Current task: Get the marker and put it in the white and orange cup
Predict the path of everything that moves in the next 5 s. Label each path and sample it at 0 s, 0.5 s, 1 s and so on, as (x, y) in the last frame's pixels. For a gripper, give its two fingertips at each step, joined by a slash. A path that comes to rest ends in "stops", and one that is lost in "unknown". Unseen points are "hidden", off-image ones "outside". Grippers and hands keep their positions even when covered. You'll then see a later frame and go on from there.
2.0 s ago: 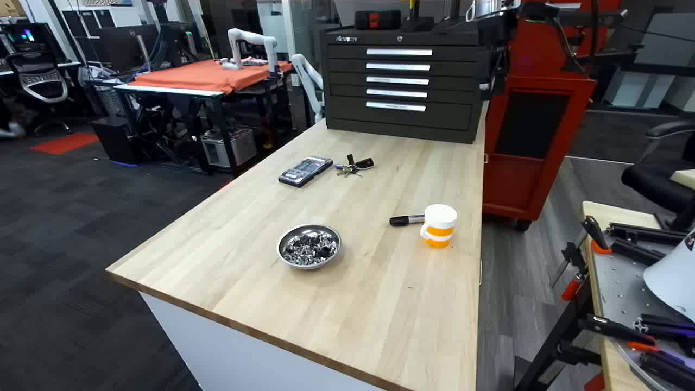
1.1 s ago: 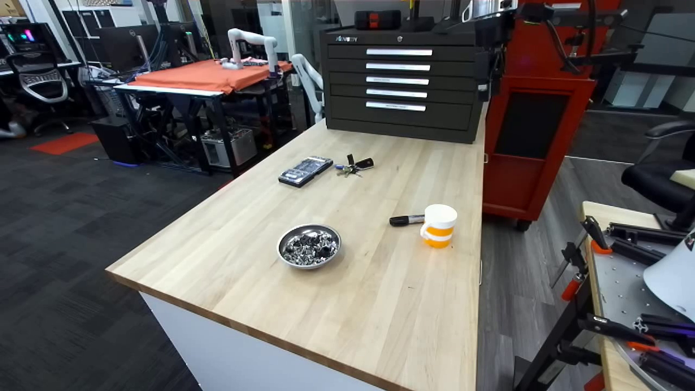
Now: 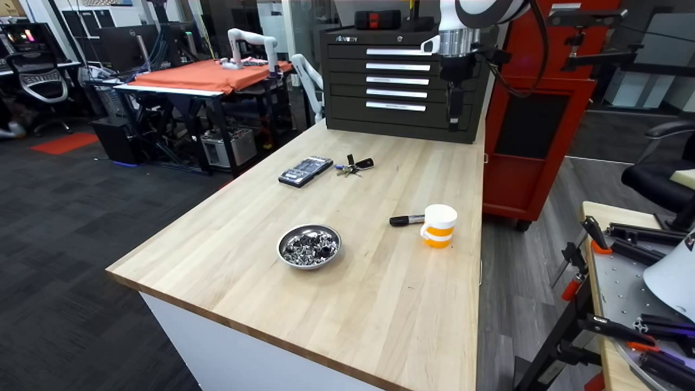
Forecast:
black robot gripper: (450, 119)/(453, 130) (443, 135)/(451, 148) (443, 141)/(453, 154) (434, 150)/(446, 165) (424, 158)/(438, 175) (421, 170)/(438, 190) (422, 178)/(441, 199) (420, 183)/(442, 205) (416, 172)/(434, 193) (417, 173)/(435, 194) (418, 188)/(437, 209)

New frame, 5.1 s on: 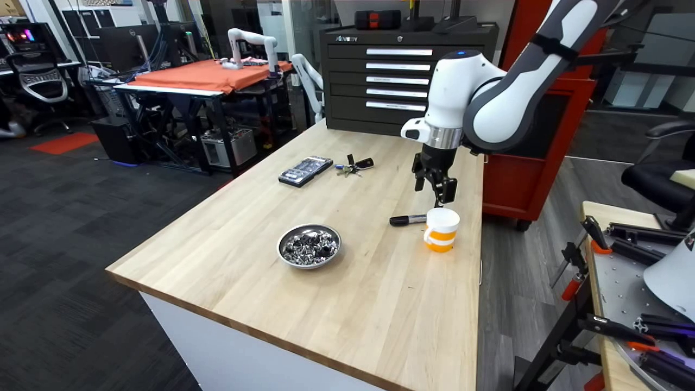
black and grey marker: (413, 219) (413, 219) (413, 219) (413, 219) (413, 219) (413, 219) (413, 220) (414, 218) (414, 205) (416, 184) (421, 168)
black robot gripper: (418, 190)/(438, 211) (420, 193)/(438, 214) (424, 192)/(441, 213) (425, 198)/(441, 217) (424, 208)/(440, 224) (424, 212)/(439, 225) (426, 215)/(433, 222) (428, 213)/(431, 219) (427, 201)/(430, 207) (429, 180)/(432, 187) (435, 163)/(439, 170)

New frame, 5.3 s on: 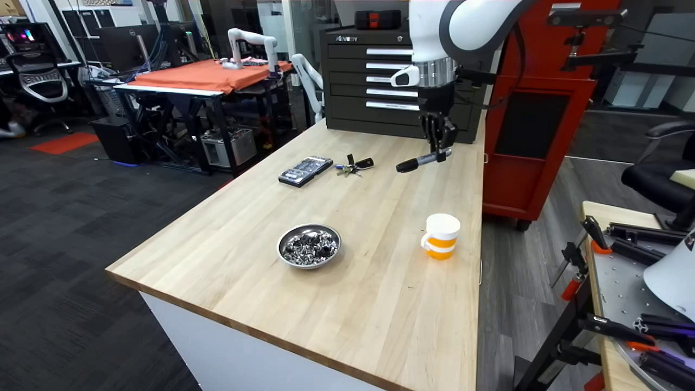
black and grey marker: (424, 160) (441, 160) (451, 163) (460, 168) (470, 177) (473, 187) (466, 190) (458, 192) (452, 194) (449, 197) (451, 202)
black robot gripper: (439, 154)/(442, 161) (456, 152)/(460, 159) (466, 153)/(470, 159) (474, 157)/(479, 163) (483, 163)/(487, 169) (484, 172)/(488, 177) (477, 175)/(481, 180) (467, 176)/(473, 180) (459, 179)/(466, 181) (454, 182)/(462, 184) (455, 186)/(463, 188)

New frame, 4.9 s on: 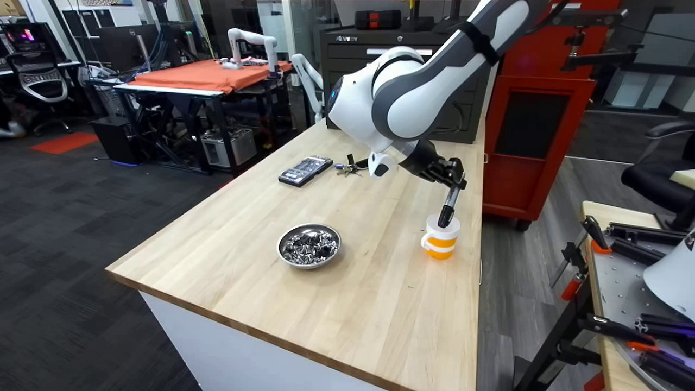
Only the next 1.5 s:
black and grey marker: (451, 201) (452, 205) (450, 214) (448, 219)
black robot gripper: (455, 185)/(463, 187) (456, 189)/(463, 191) (446, 189)/(464, 190) (439, 188)/(465, 188)

